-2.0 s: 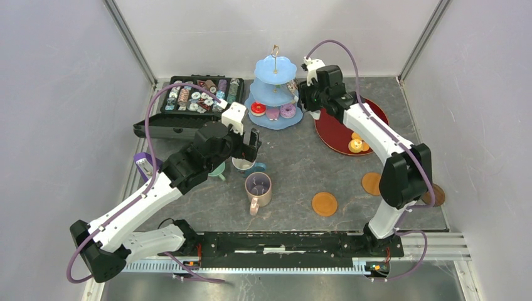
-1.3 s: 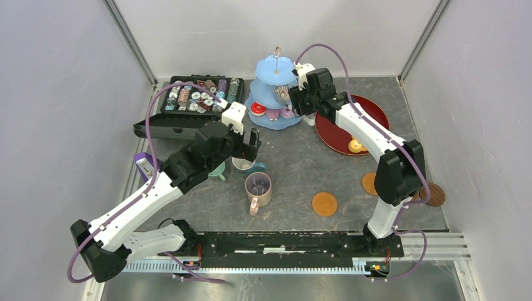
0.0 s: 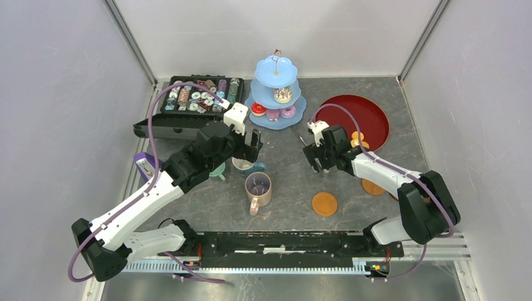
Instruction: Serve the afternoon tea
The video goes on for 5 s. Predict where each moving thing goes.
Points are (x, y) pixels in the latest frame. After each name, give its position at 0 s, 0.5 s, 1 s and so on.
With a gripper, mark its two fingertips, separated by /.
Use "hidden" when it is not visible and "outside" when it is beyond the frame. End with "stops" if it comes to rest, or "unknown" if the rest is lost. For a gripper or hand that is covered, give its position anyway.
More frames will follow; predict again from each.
metal serving tongs: (310, 149) (308, 146) (308, 146) (315, 148) (334, 149) (364, 153) stops
robot's right gripper: (312, 165)/(329, 155) (308, 163)/(325, 155) (306, 157)/(317, 152) (312, 158)/(320, 155) (331, 151)/(340, 149) (362, 158)/(372, 157) (359, 158)/(369, 157) stops

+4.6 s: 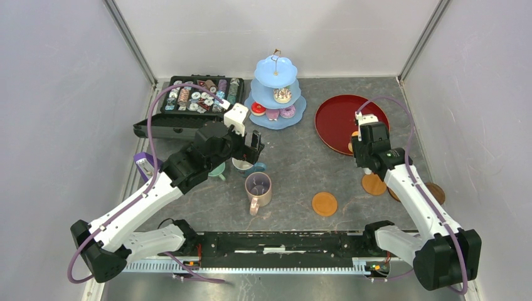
metal serving tongs: (362, 151) (362, 155) (362, 155) (362, 155) (349, 144) (311, 122) (274, 109) (272, 107) stops
yellow pastry: (355, 146) (355, 146) (355, 146) hidden hidden (297, 105) (259, 94) (260, 91) stops
robot's left gripper: (240, 134)/(263, 145) (240, 134)/(263, 145) (240, 134)/(263, 145) (240, 134)/(263, 145) (234, 132)/(258, 142) (209, 126)/(236, 130) stops
robot's right gripper: (358, 159)/(368, 158) (357, 162)/(367, 161) (357, 162)/(368, 161) (358, 165)/(368, 163) (353, 151)/(363, 149) (302, 127)/(310, 124) (275, 115)/(282, 112) (272, 108)/(280, 106) stops

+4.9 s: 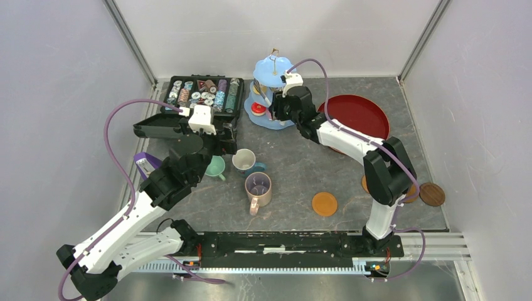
metal serving tongs: (270, 104) (275, 115) (296, 134) (356, 137) (363, 144) (364, 149) (365, 148) (338, 110) (306, 77) stops
round orange biscuit: hidden (357, 136) (357, 136) hidden (357, 136) (357, 136) (358, 136) (325, 92) (290, 57) (289, 65) (285, 68)
robot's right gripper: (271, 108)/(280, 106) (276, 122)/(285, 120) (298, 142)/(306, 138) (352, 143)/(362, 142) (358, 154)/(369, 154) (358, 156)/(369, 156) (360, 155)/(369, 155) (337, 119)/(346, 118) (306, 85)/(314, 83) (300, 86)/(308, 84) (301, 85)/(310, 83)

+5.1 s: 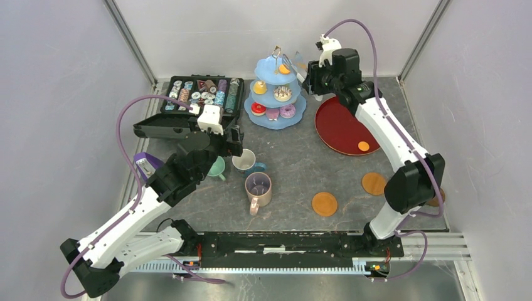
metal serving tongs: (304, 76) (336, 102) (369, 152) (367, 157) (365, 158) (362, 156) (352, 143) (320, 101) (289, 85) stops
round orange biscuit: (363, 146) (363, 146) (363, 146) hidden hidden (356, 143) (343, 129) (307, 81) (275, 67) (274, 74) (273, 76)
robot's right gripper: (304, 84)/(313, 82) (336, 117)/(347, 115) (365, 160)/(377, 160) (362, 164)/(376, 165) (361, 164)/(371, 165) (357, 162)/(366, 162) (351, 151)/(359, 151) (313, 107)/(320, 105) (287, 92)/(295, 90) (287, 97)/(295, 95) (287, 98)/(296, 95)

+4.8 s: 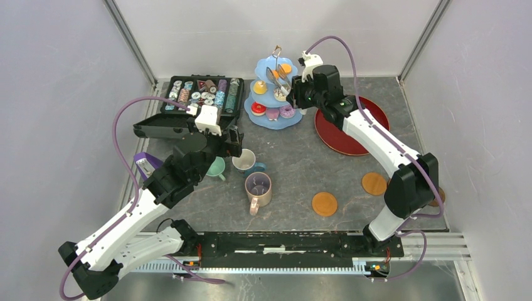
metal serving tongs: (288, 89) (289, 87) (303, 94) (337, 127) (354, 145) stops
orange wooden coaster: (324, 204) (324, 204) (324, 204) (324, 204) (324, 204) (324, 204) (324, 204) (324, 204) (323, 202) (318, 192) (310, 174)
robot's right gripper: (288, 98)/(296, 95) (288, 97)/(297, 94) (302, 106)/(312, 103) (335, 136)/(345, 134) (348, 149)/(359, 150) (343, 148)/(358, 149) (344, 148)/(364, 147) (315, 189)/(322, 185) (322, 205)/(324, 204) (314, 190)/(317, 190) (300, 164)/(304, 163)

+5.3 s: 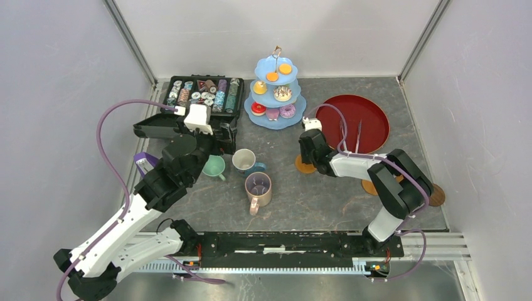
orange wooden coaster: (306, 163) (308, 161) (322, 184) (327, 196) (326, 195) (325, 194) (316, 169) (305, 152) (303, 148) stops
robot's right gripper: (303, 154)/(308, 153) (304, 159)/(311, 158) (310, 194)/(319, 192) (320, 192)/(340, 190) (324, 187)/(335, 184) (320, 191)/(324, 190) (309, 162)/(315, 161) (298, 142)/(304, 141) (293, 133)/(306, 129) (252, 141)/(267, 134) (244, 156)/(254, 151)

